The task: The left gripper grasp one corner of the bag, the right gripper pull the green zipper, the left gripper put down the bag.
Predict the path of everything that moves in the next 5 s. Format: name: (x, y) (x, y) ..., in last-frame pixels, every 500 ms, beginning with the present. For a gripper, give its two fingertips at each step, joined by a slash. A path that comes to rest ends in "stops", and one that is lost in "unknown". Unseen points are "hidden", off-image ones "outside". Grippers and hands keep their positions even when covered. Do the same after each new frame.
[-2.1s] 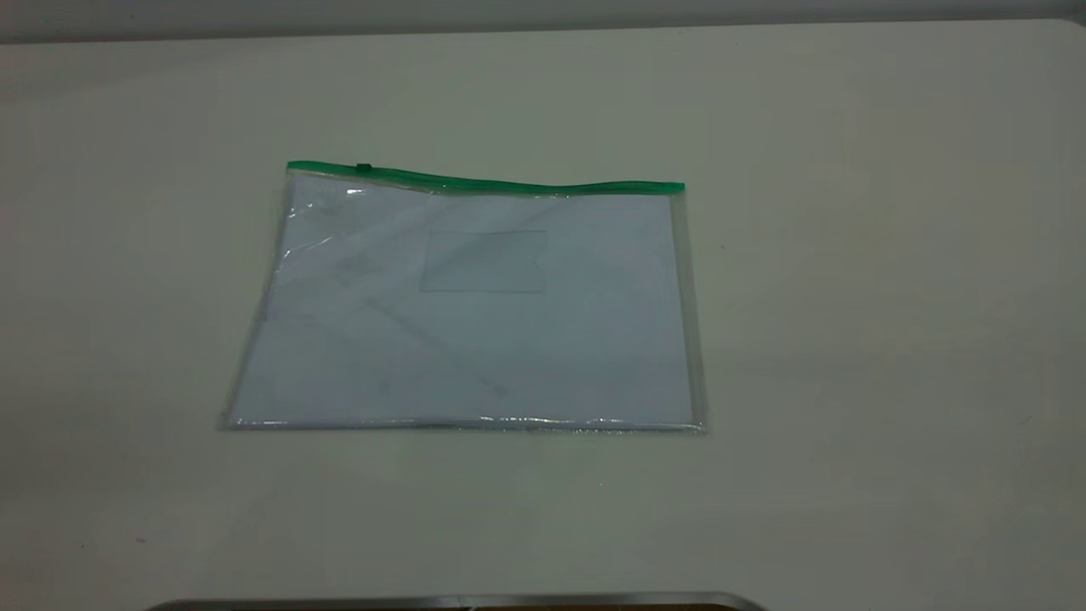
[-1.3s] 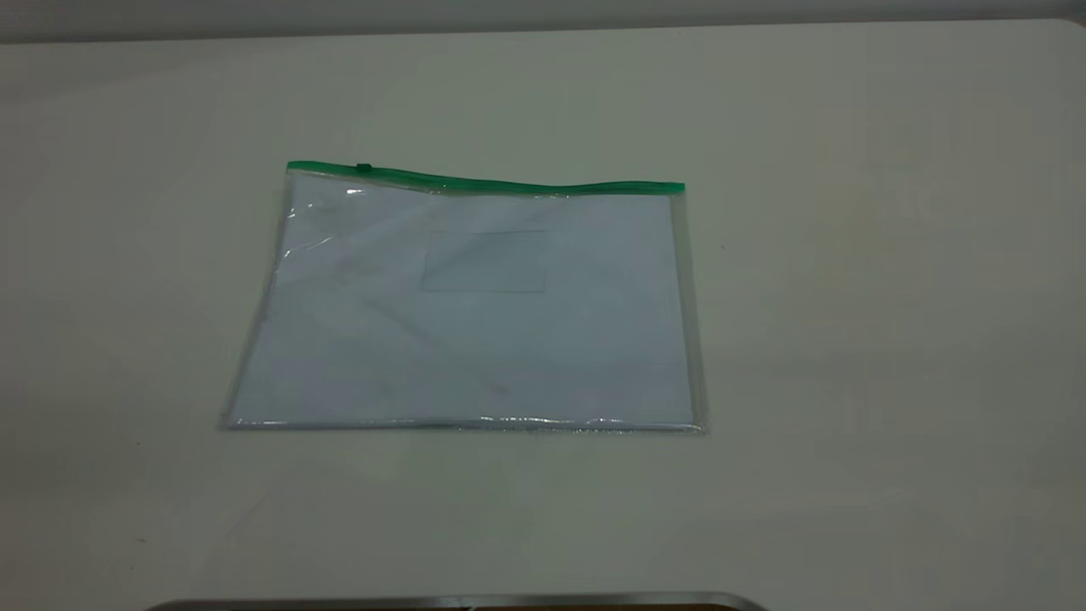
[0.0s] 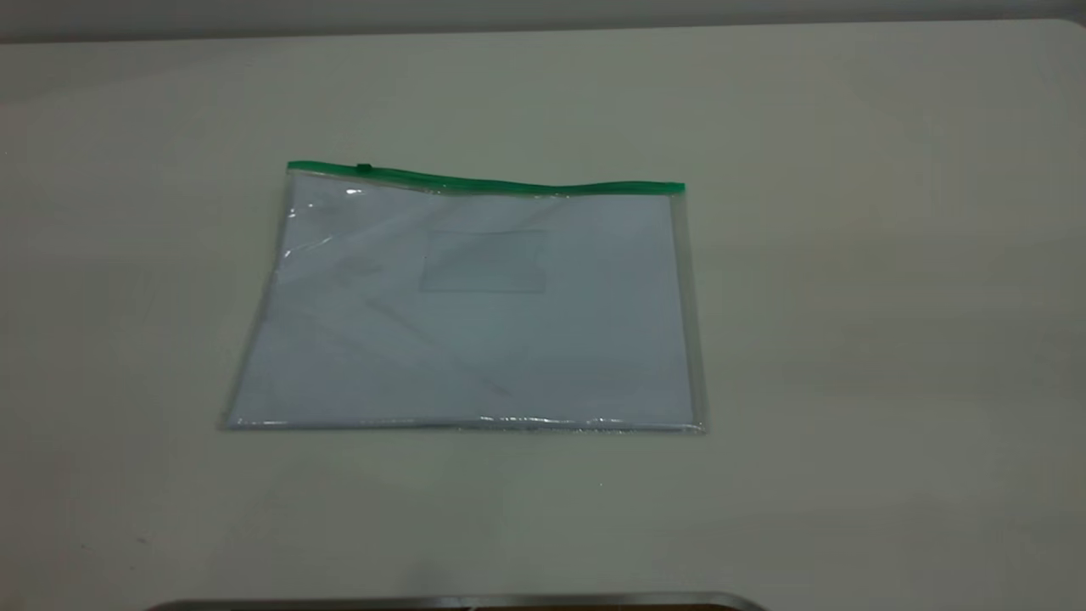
clear document bag with green zipper: (473, 305) (473, 305) (473, 305) (473, 305) (473, 305) (473, 305) (474, 305) (476, 302) (463, 293) (444, 273) (492, 267)
robot's left gripper: outside outside outside outside (185, 155)/(227, 152) (254, 194)/(293, 188) (274, 213)/(312, 206) (313, 224)/(338, 214) (344, 196)/(346, 195) (336, 123)/(336, 125) (434, 89)/(432, 93)
robot's right gripper: outside outside outside outside outside outside outside outside outside outside (856, 31)/(913, 1)

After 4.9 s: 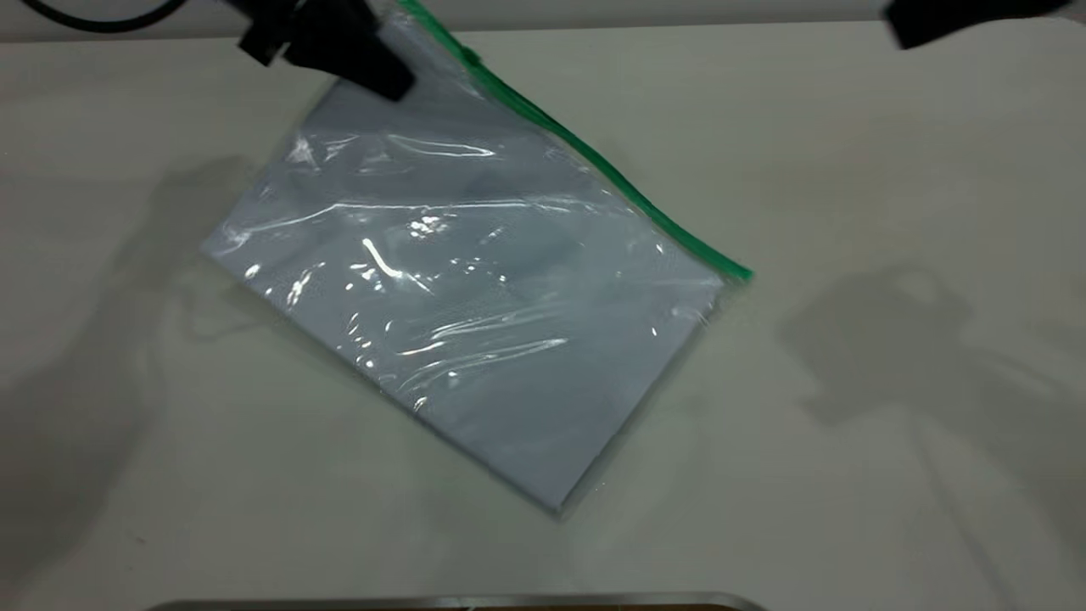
clear document bag with green zipper: (477, 256) (571, 323) (604, 325) (637, 320) (670, 306) (686, 297) (677, 293) (660, 280) (637, 258) (631, 246) (639, 241)
robot's left gripper: (411, 87)/(410, 90) (560, 123)/(557, 128) (616, 120)/(614, 125) (675, 95)/(673, 101) (681, 90)/(679, 96) (681, 95)/(679, 100) (670, 90)/(668, 95) (653, 74)/(651, 79) (644, 60)/(642, 66) (616, 39)/(614, 45) (611, 45)/(609, 50)
robot's right gripper: (889, 28)/outside (714, 55)/(751, 26) (685, 114)/(720, 92) (685, 111)/(720, 92) (703, 109)/(724, 98) (718, 106)/(721, 105) (728, 117)/(730, 116) (729, 117)/(731, 116) (730, 146)/(732, 144) (764, 164)/(767, 162) (794, 203)/(797, 201)

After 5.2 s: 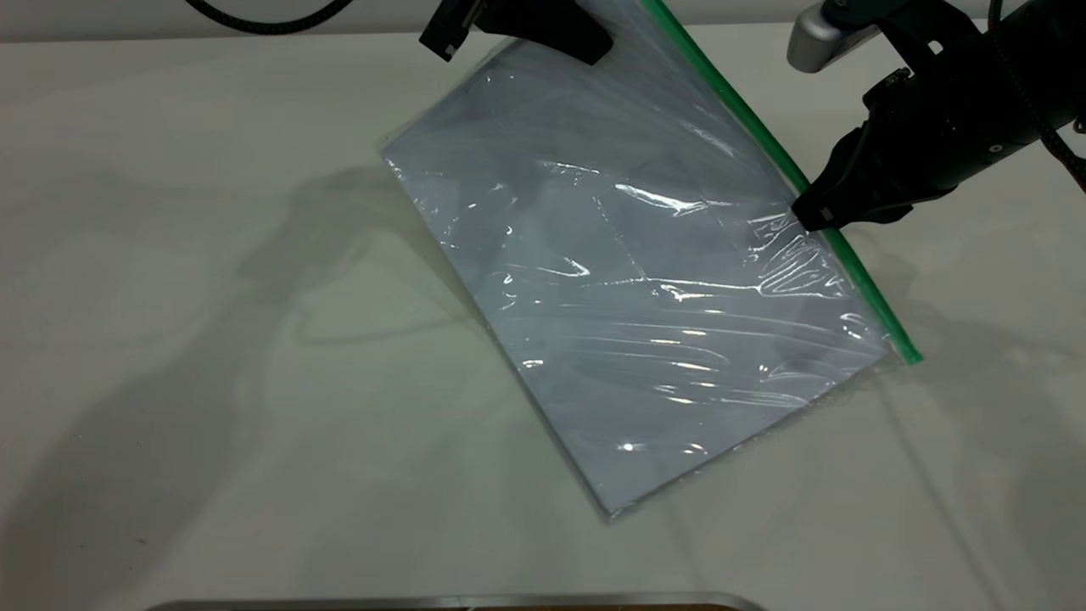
clear document bag with green zipper: (641, 239) (653, 238) (636, 234) (625, 236) (621, 239) (595, 308) stops
robot's left gripper: (610, 47)/(607, 52) (600, 50)/(598, 55) (566, 43)/(563, 48) (547, 51)/(545, 56) (542, 55)/(539, 61) (542, 39)/(538, 81) outside outside outside outside outside
robot's right gripper: (806, 217)/(809, 215) (828, 224)/(831, 222) (850, 260)/(853, 258) (882, 309)/(885, 307) (898, 323)/(910, 318) (889, 324)/(943, 300) outside outside outside outside outside

